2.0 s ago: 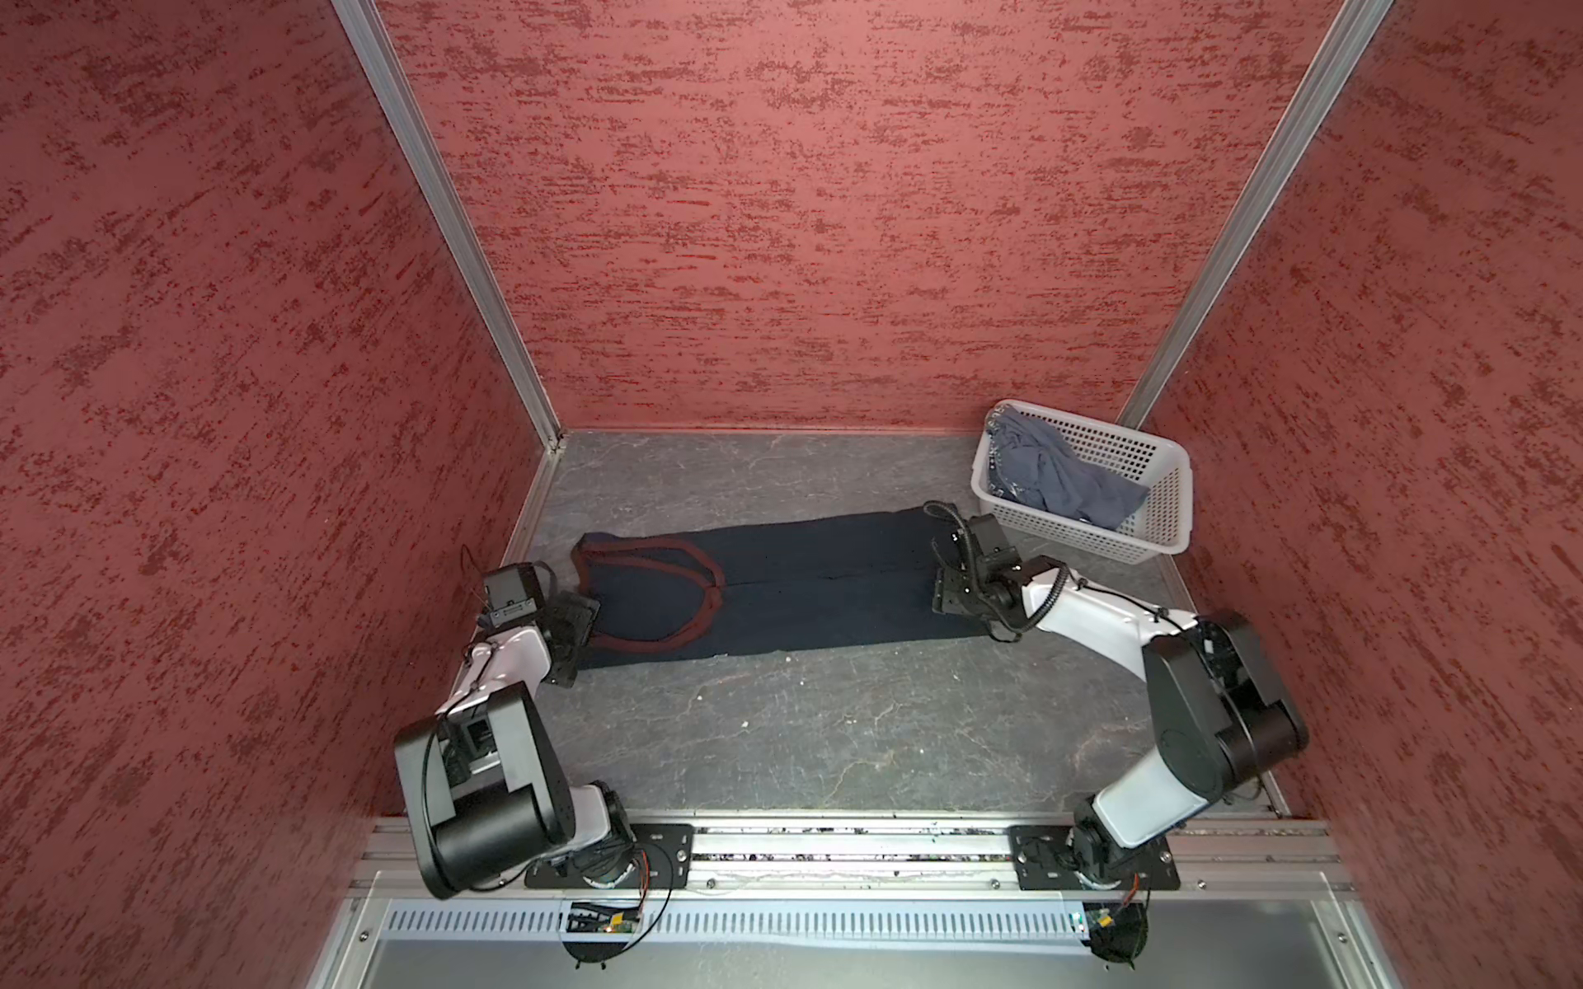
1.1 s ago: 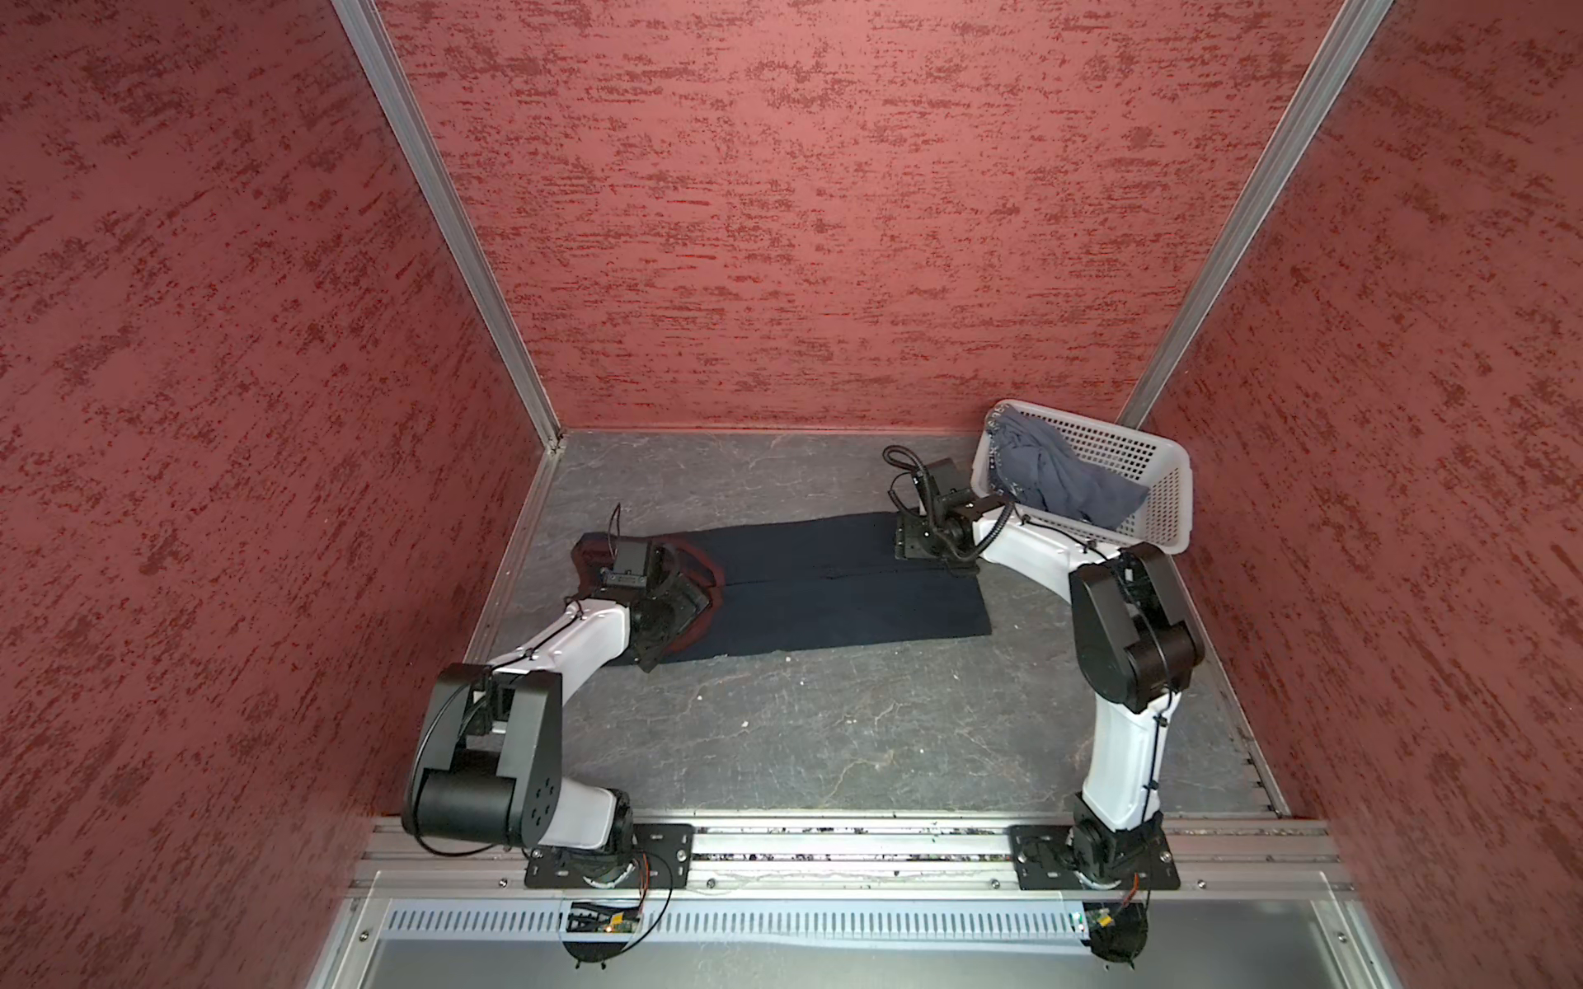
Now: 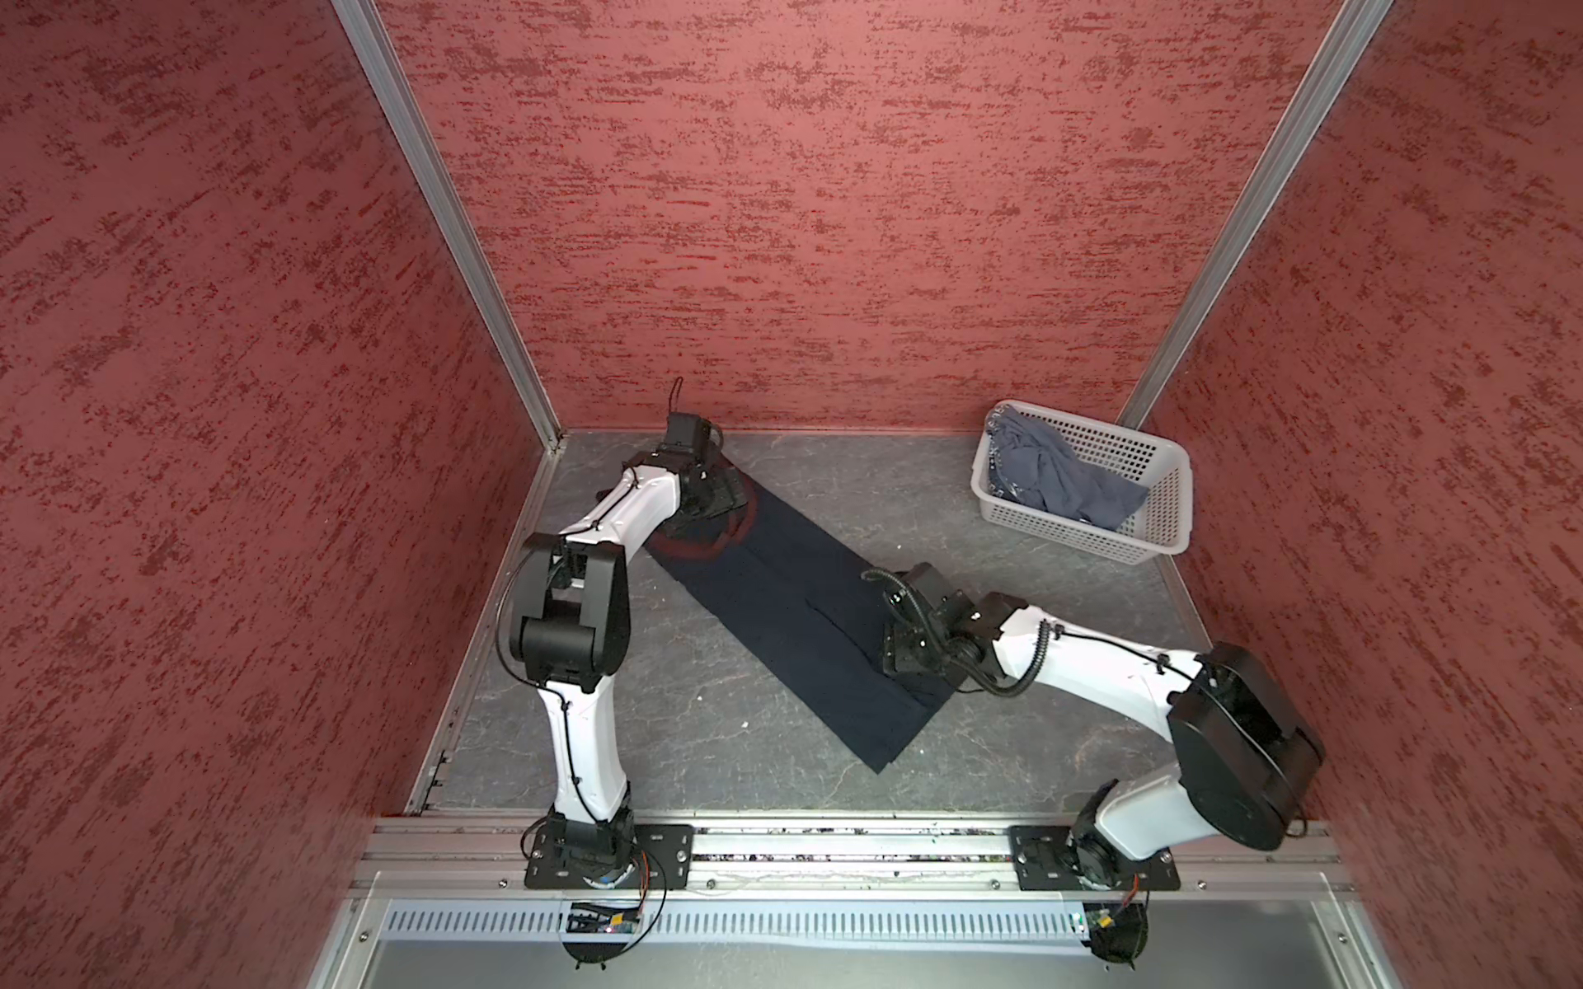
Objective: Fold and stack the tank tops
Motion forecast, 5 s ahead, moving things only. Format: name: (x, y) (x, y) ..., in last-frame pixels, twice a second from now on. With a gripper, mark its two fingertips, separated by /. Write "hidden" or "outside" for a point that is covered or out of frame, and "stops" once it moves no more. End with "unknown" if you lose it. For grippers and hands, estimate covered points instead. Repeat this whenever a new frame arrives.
navy tank top with red trim and number 23: (806, 606) (800, 603) (805, 604) (817, 609) (821, 611) (821, 611) (821, 611) (821, 609) (817, 588) (816, 572) (816, 565)
robot's left gripper: (689, 518)/(737, 498) (736, 564)/(782, 547) (778, 550)/(823, 542) (810, 543)/(857, 542) (742, 641)/(793, 630) (731, 758)/(770, 743) (754, 764)/(783, 753) (767, 746)/(775, 743) (769, 702)/(776, 698) (751, 599)/(757, 595) (778, 692)/(809, 694)
robot's right gripper: (883, 655)/(923, 657) (895, 606)/(934, 605) (888, 651)/(925, 649) (843, 703)/(880, 699) (895, 717)/(934, 713) (902, 748)/(934, 750) (892, 751)/(909, 752) (895, 738)/(895, 738) (893, 697)/(893, 697) (866, 588)/(866, 588) (875, 606)/(875, 606)

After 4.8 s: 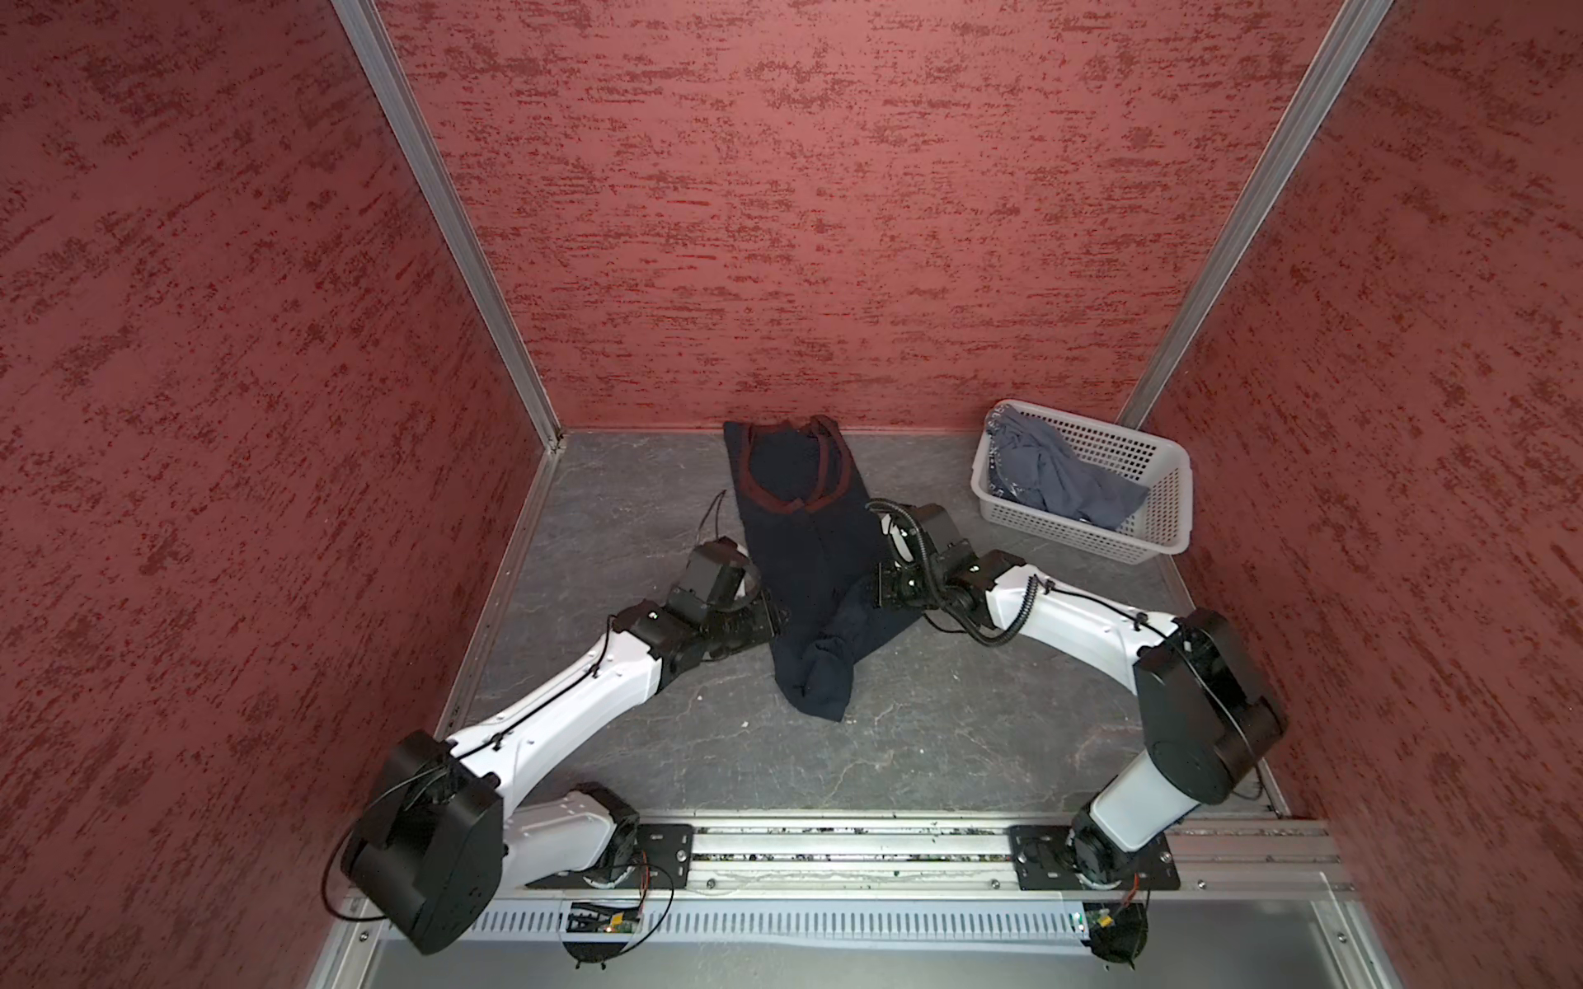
navy tank top with red trim and number 23: (816, 564) (816, 566) (817, 555) (818, 545) (819, 534) stops
robot's left gripper: (765, 625)/(789, 616) (788, 724)/(830, 749) (816, 722)/(837, 739) (815, 655)/(817, 656) (785, 567)/(787, 568) (772, 550)/(773, 550) (740, 529)/(763, 523) (789, 566)/(810, 562) (775, 519)/(793, 513) (755, 511)/(781, 502) (771, 542)/(795, 532)
robot's right gripper: (868, 589)/(868, 589) (874, 605)/(874, 605) (876, 606)/(876, 606) (883, 603)/(883, 603) (877, 543)/(877, 543) (856, 516)/(857, 516) (853, 495)/(877, 497) (850, 540)/(866, 540) (842, 505)/(854, 506) (845, 498)/(862, 498) (838, 523)/(856, 523)

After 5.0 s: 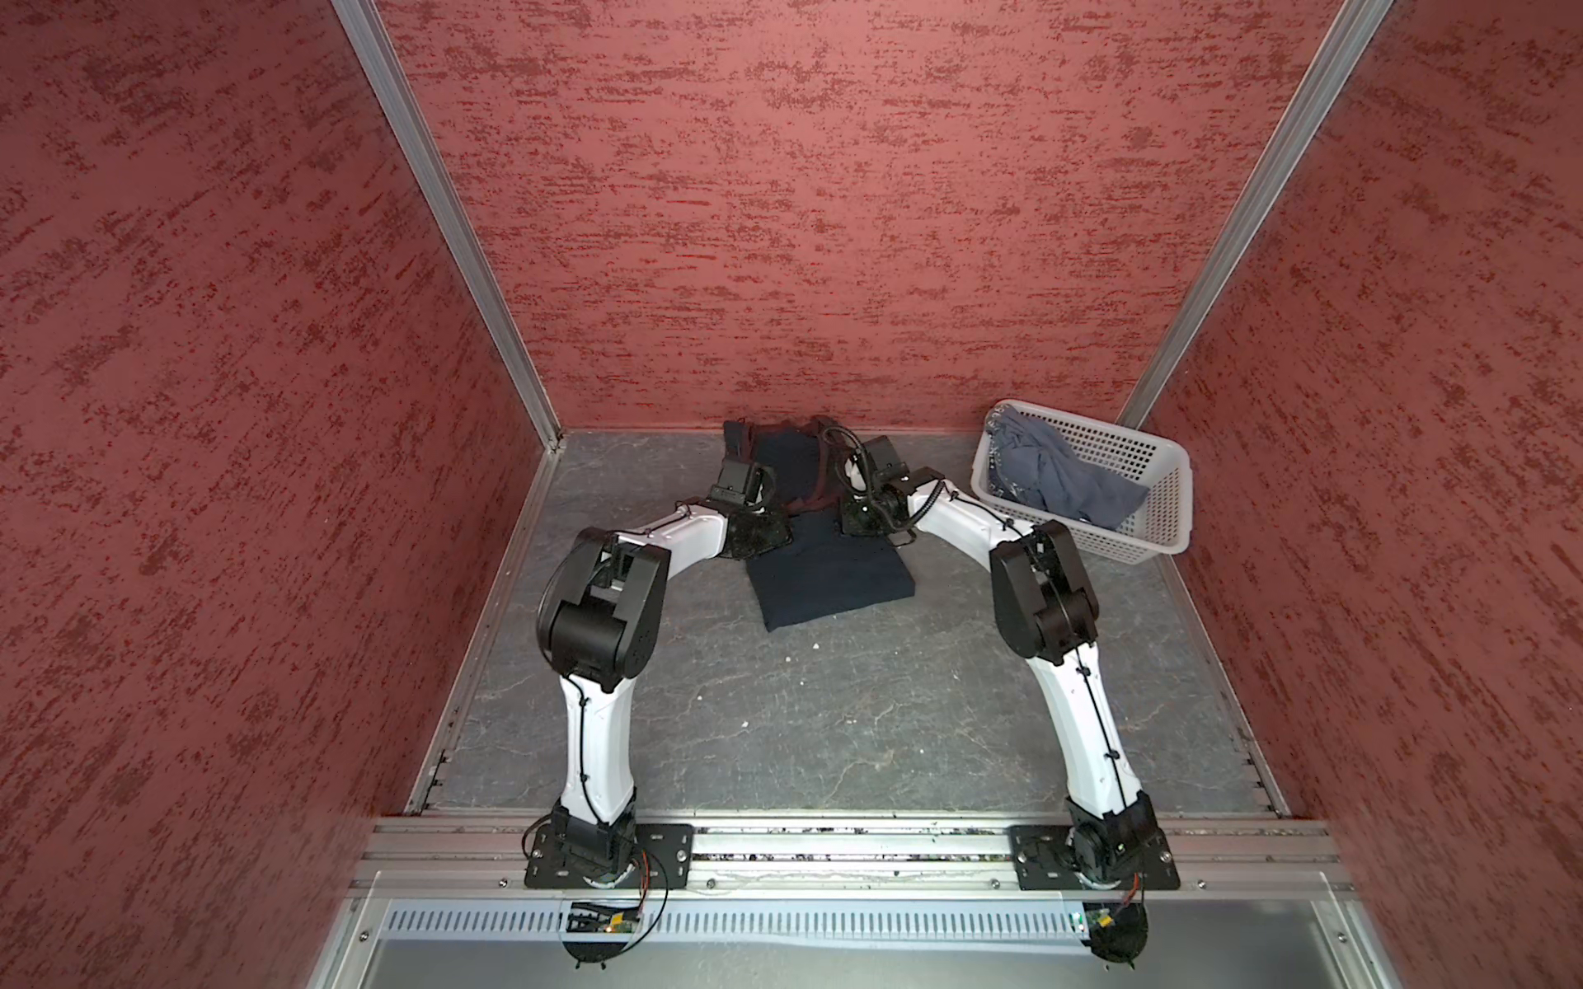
navy tank top with red trim and number 23: (816, 529) (821, 544) (829, 607) (831, 623) (831, 623) (831, 623) (831, 620) (826, 571) (826, 539) (826, 521) (824, 508)
robot's left gripper: (771, 542)/(795, 532) (768, 561)/(792, 552) (772, 651)/(801, 645) (740, 670)/(775, 663) (741, 754)/(773, 744) (761, 753)/(779, 747) (772, 741)/(774, 740) (770, 633)/(772, 632) (770, 517)/(772, 516) (769, 478)/(771, 476) (771, 453)/(773, 449)
robot's right gripper: (838, 523)/(856, 523) (856, 553)/(874, 554) (868, 630)/(888, 631) (905, 663)/(930, 666) (920, 733)/(944, 741) (909, 730)/(925, 735) (914, 731)/(917, 732) (899, 626)/(900, 626) (894, 516)/(894, 516) (884, 470)/(884, 470) (879, 446)/(879, 446)

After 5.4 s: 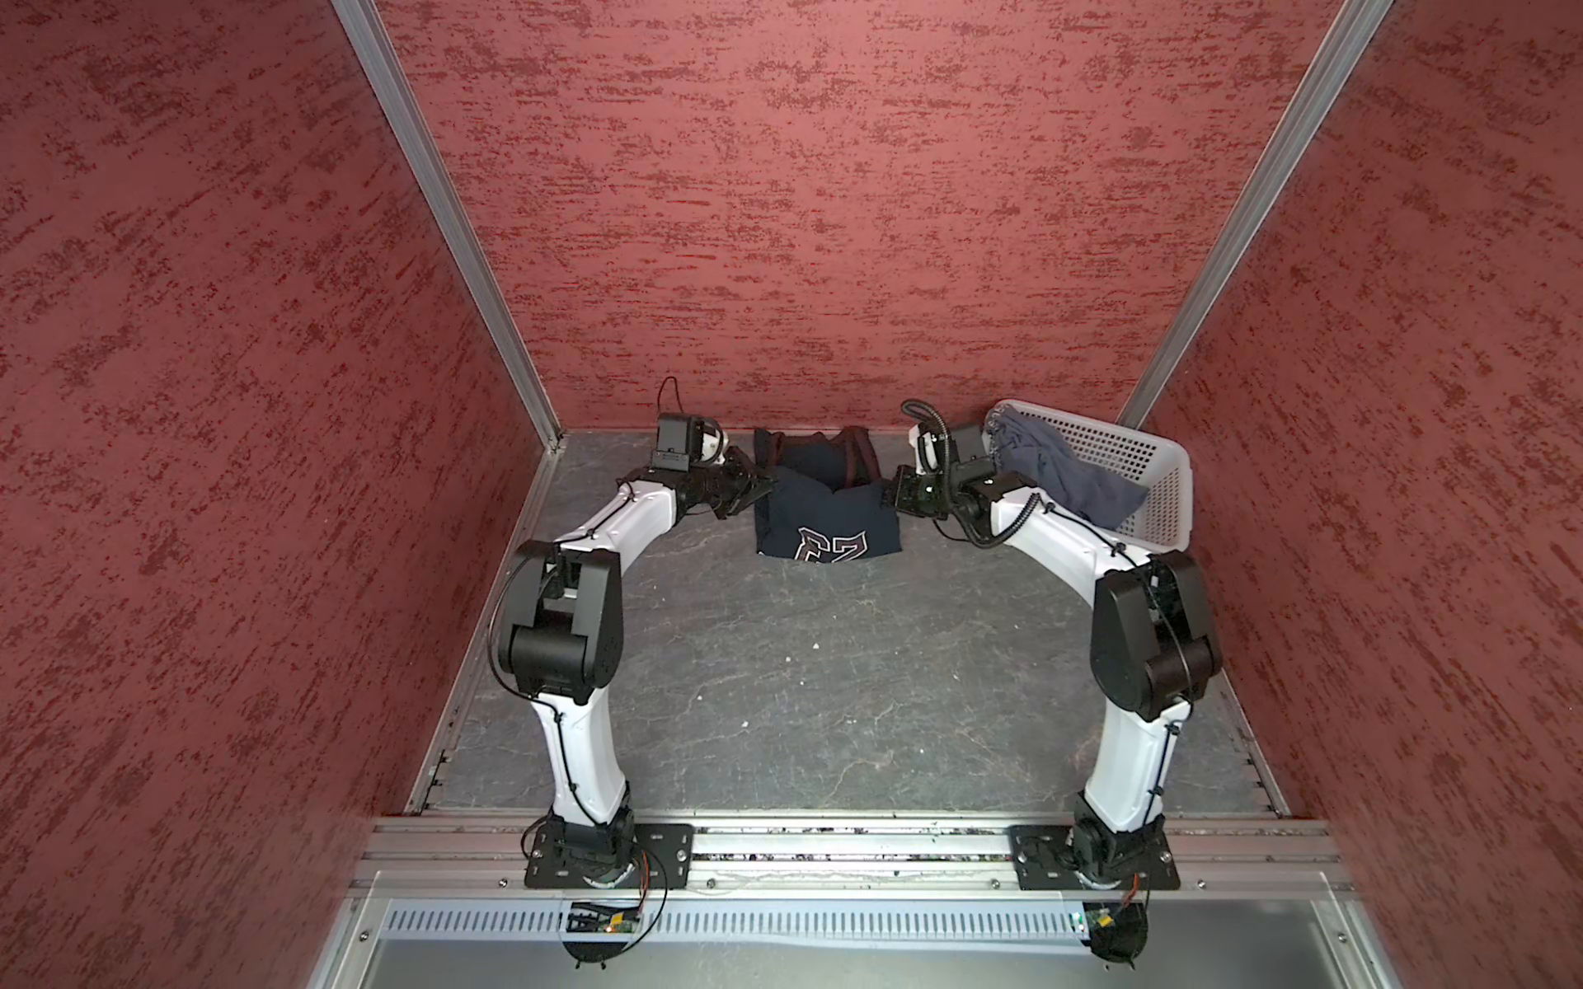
navy tank top with red trim and number 23: (824, 497) (824, 495) (824, 494) (830, 514) (837, 579) (835, 584) (827, 558) (820, 544) stops
robot's left gripper: (771, 484)/(775, 478) (767, 480)/(785, 460) (764, 486)/(790, 468) (787, 518)/(794, 514) (803, 599)/(810, 598) (785, 591)/(790, 590) (759, 536)/(763, 534) (742, 492)/(746, 489) (737, 508)/(754, 495) (745, 532)/(770, 516) (754, 512)/(778, 498)
robot's right gripper: (885, 491)/(885, 491) (883, 479)/(883, 479) (876, 465)/(876, 465) (876, 508)/(876, 508) (883, 576)/(883, 576) (886, 553)/(886, 553) (868, 491)/(868, 491) (855, 460)/(855, 460) (856, 470)/(879, 476) (856, 496)/(891, 502) (850, 492)/(886, 496)

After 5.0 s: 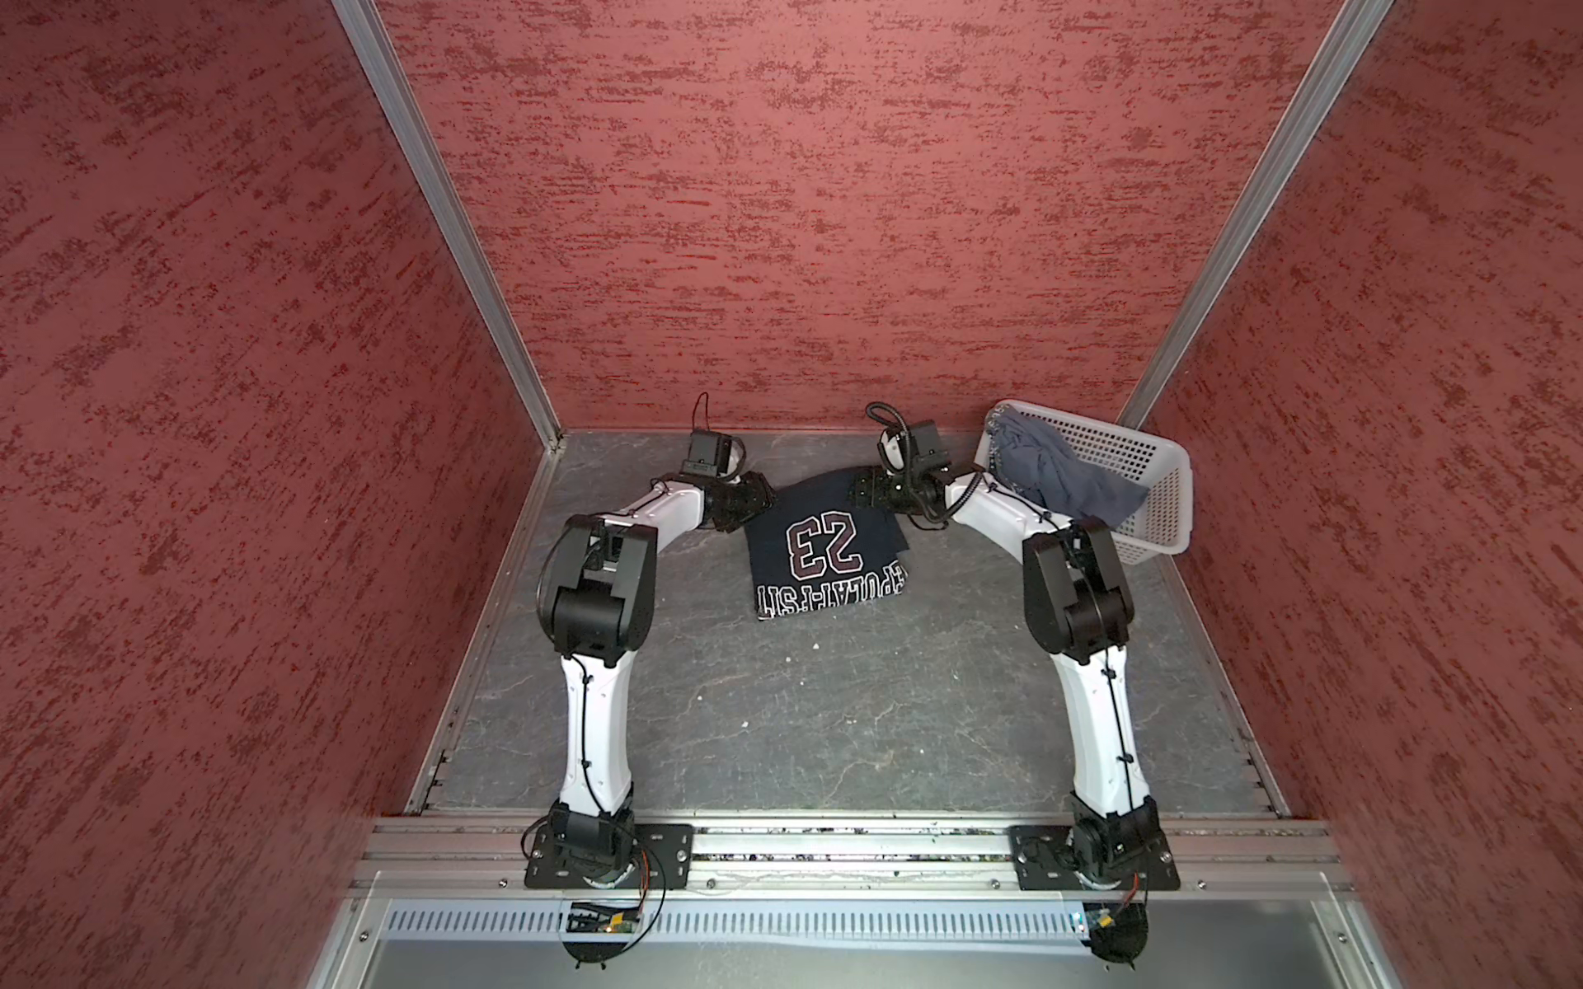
navy tank top with red trim and number 23: (826, 541) (826, 541) (818, 544) (810, 546) (809, 546) (811, 541) (811, 541) (811, 541) (802, 540) (796, 542) (788, 543)
robot's left gripper: (754, 512)/(778, 498) (767, 504)/(774, 501) (775, 489)/(776, 489) (769, 501)/(770, 501) (758, 501)/(758, 500) (758, 489)/(762, 486) (727, 494)/(756, 476) (762, 499)/(788, 488) (752, 500)/(778, 487) (716, 498)/(765, 476) (770, 564)/(823, 559)
robot's right gripper: (850, 492)/(886, 496) (854, 487)/(870, 488) (867, 491)/(867, 491) (859, 491)/(859, 491) (847, 488)/(847, 488) (848, 486)/(854, 487) (855, 488)/(882, 490) (826, 484)/(855, 481) (853, 494)/(878, 491) (878, 505)/(918, 506) (913, 581)/(956, 589)

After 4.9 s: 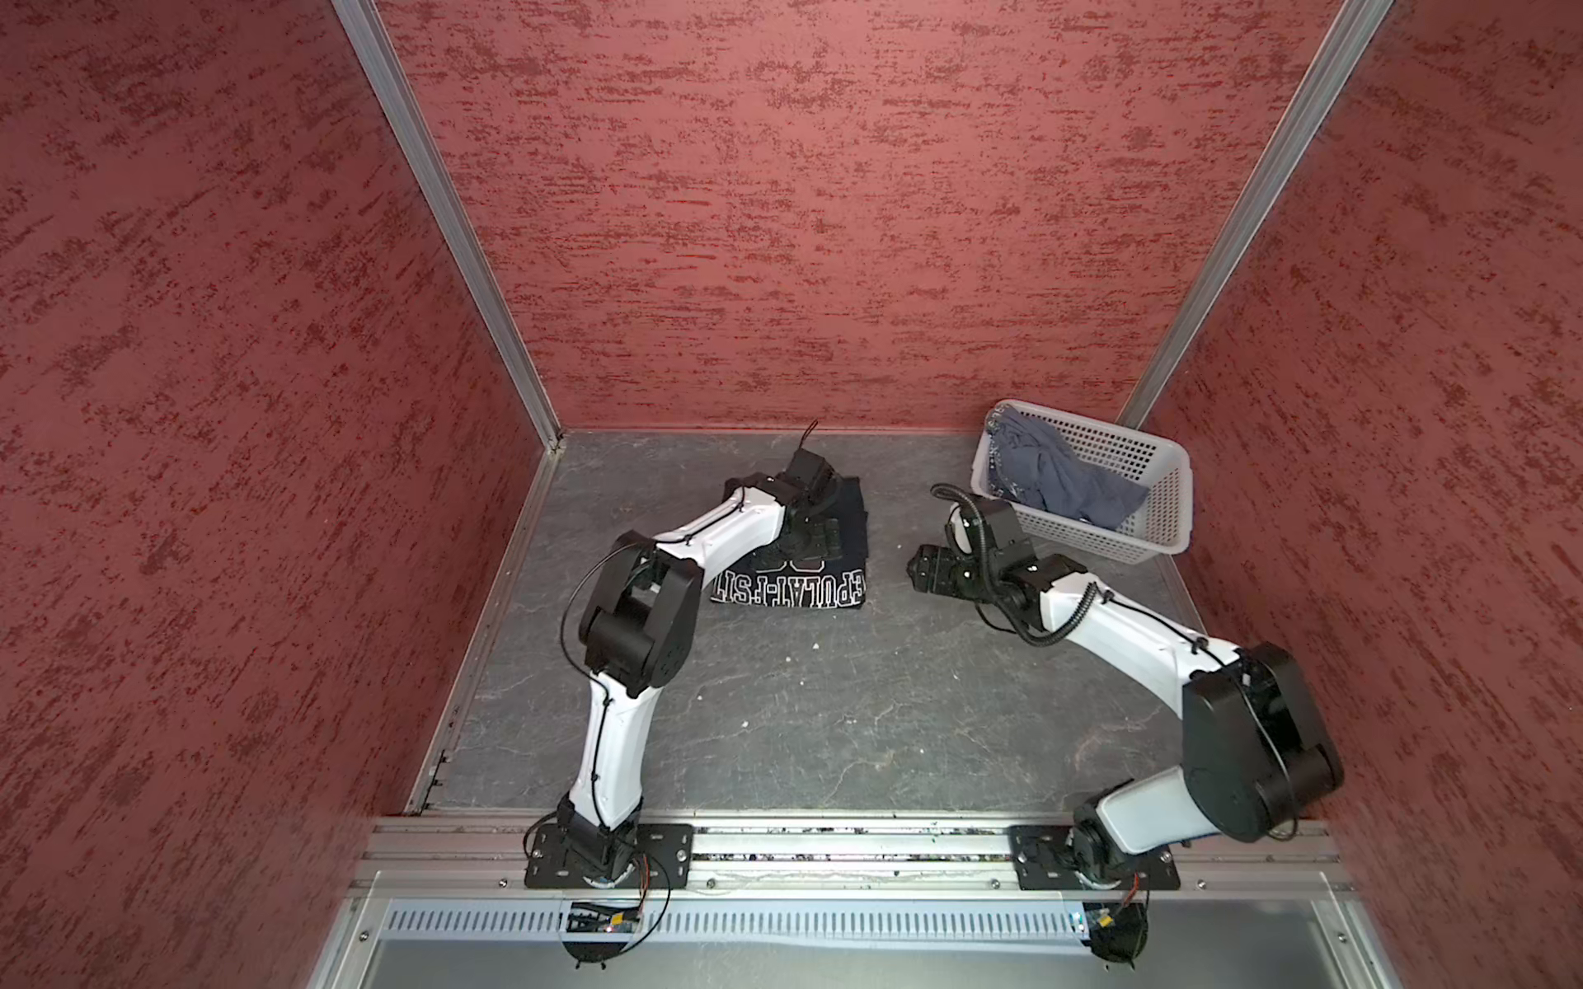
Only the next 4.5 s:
navy tank top with red trim and number 23: (791, 544) (773, 538) (769, 537) (769, 537) (740, 529) (677, 518) (618, 514) (599, 514) stops
grey-blue tank top: (1059, 475) (1059, 475) (1059, 475) (1059, 475) (1059, 475) (1059, 475) (1059, 475) (1059, 475) (1025, 448) (1026, 457)
robot's left gripper: (773, 559)/(827, 552) (717, 545)/(769, 539) (658, 529)/(709, 517) (788, 524)/(840, 528) (779, 534)/(817, 539) (692, 515)/(731, 515) (642, 512)/(682, 511) (641, 517)/(692, 511) (666, 557)/(718, 539) (681, 596)/(728, 578)
robot's right gripper: (908, 568)/(950, 575) (917, 575)/(961, 584) (925, 571)/(971, 581) (928, 577)/(975, 587) (930, 583)/(978, 593) (933, 586)/(981, 596) (941, 585)/(990, 596) (956, 537)/(1012, 549) (1019, 469)/(1072, 486) (1030, 474)/(1050, 481)

